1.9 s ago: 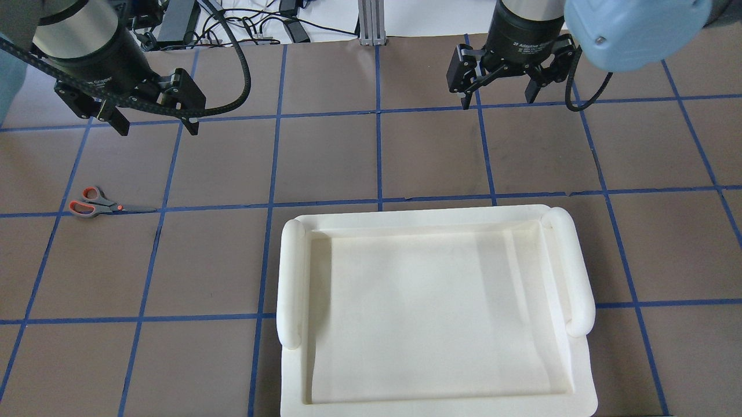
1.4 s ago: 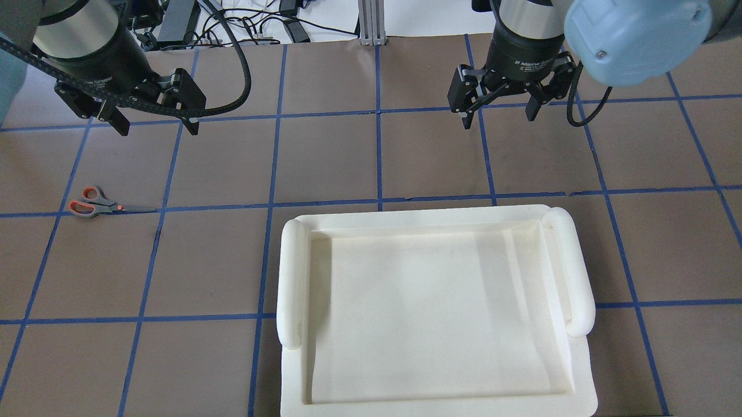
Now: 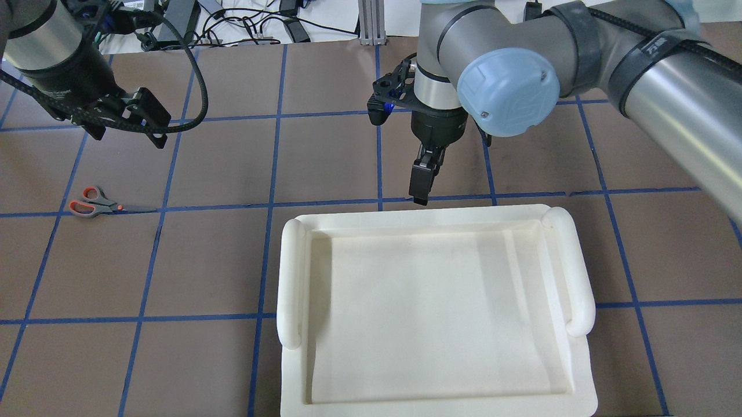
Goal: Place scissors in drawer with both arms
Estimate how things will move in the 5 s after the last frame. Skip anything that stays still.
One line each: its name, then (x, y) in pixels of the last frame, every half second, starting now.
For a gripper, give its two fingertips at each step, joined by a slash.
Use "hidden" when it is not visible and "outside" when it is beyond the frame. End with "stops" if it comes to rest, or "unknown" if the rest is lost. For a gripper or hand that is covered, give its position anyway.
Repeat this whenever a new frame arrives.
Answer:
robot's left gripper: (106, 138)/(162, 145) (95, 169)/(137, 186) (79, 192)/(98, 220) (70, 203)/(67, 237) (75, 190)/(59, 225) (98, 175)/(81, 210) (104, 181)/(89, 217) (107, 188)/(95, 224) stops
robot's right gripper: (421, 202)/(436, 165) (420, 202)/(427, 165) (419, 211)/(417, 174) (420, 219)/(414, 182) (417, 224)/(411, 187) (418, 232)/(412, 196) (418, 236)/(412, 200) (415, 235)/(409, 199) (412, 228)/(406, 192) (410, 224)/(404, 188) (409, 221)/(403, 185)

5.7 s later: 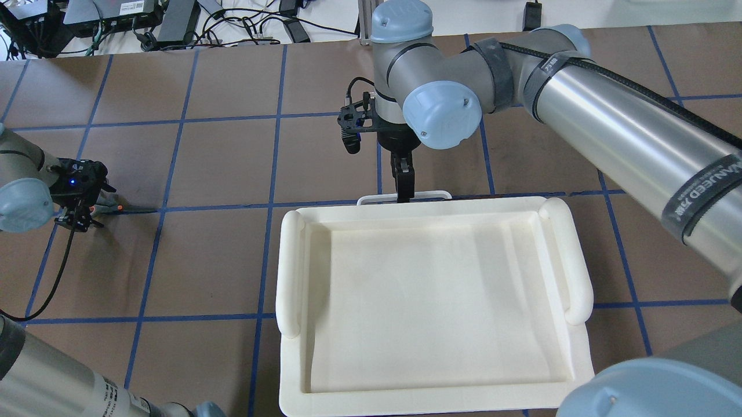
orange and grey scissors: (107, 205) (105, 204) (103, 203) (101, 192) (98, 170) (118, 131) (156, 112) (195, 118) (206, 131) stops
wooden drawer with white handle: (410, 258) (411, 254) (411, 250) (411, 244) (408, 237) (407, 232) (409, 227) (407, 222) (406, 217) (406, 212) (406, 209)
robot's left gripper: (113, 192)/(103, 225) (114, 196)/(105, 222) (112, 201)/(107, 215) (106, 191)/(101, 205) (100, 167)/(95, 183) (122, 125)/(119, 141) (161, 103)/(162, 121) (202, 113)/(204, 129) (212, 125)/(213, 141) stops
robot's right gripper: (403, 202)/(398, 167) (404, 196)/(399, 162) (407, 191)/(400, 156) (405, 186)/(398, 152) (403, 180)/(395, 146) (401, 175)/(394, 142) (404, 170)/(397, 137) (402, 165)/(395, 132) (401, 161)/(394, 128) (400, 157)/(394, 124) (401, 153)/(394, 120)

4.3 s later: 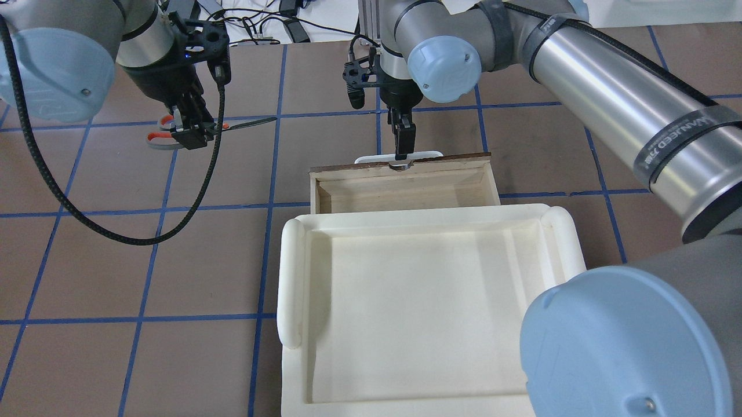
orange and grey scissors: (204, 131) (204, 130) (209, 129) (246, 135) (284, 142) (322, 150) (364, 162) (381, 175) (391, 187) (394, 194) (397, 199)
robot's left gripper: (209, 125)/(210, 142) (210, 123)/(211, 140) (213, 122)/(214, 140) (241, 125)/(243, 142) (285, 130)/(287, 149) (326, 144)/(329, 163) (364, 158)/(367, 175) (381, 169)/(384, 186) (390, 183)/(393, 199) (394, 191)/(397, 206) (398, 195)/(401, 210)
robot's right gripper: (401, 158)/(394, 125) (400, 155)/(394, 122) (401, 151)/(394, 118) (401, 145)/(395, 111) (426, 107)/(424, 68) (518, 85)/(520, 44) (599, 87)/(609, 48) (598, 87)/(633, 59) (565, 85)/(615, 66) (555, 85)/(607, 66) (555, 85)/(607, 66)

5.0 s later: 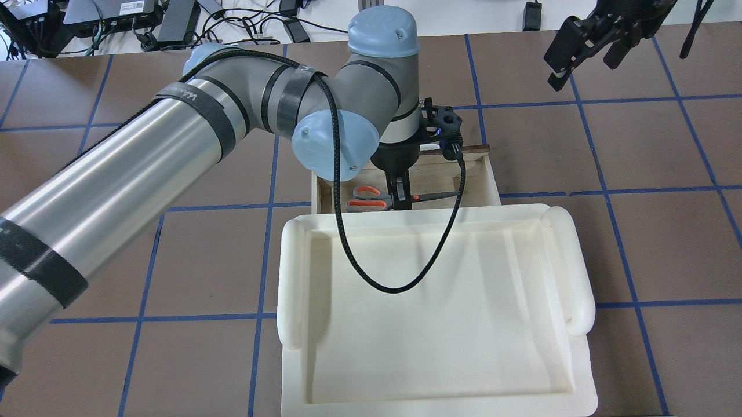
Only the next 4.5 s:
robot's left gripper: (398, 195)/(401, 210) (401, 199)/(404, 214) (400, 190)/(406, 221) (400, 181)/(408, 220) (393, 149)/(405, 192) (329, 93)/(358, 137) (217, 70)/(263, 103) (167, 82)/(227, 97) (165, 95)/(225, 97) (169, 106)/(229, 105)
robot's right gripper: (555, 85)/(607, 66) (555, 85)/(607, 66) (555, 86)/(606, 66) (554, 86)/(606, 67) (554, 85)/(606, 67) (553, 85)/(605, 67) (529, 87)/(584, 72) (511, 90)/(568, 75) stops

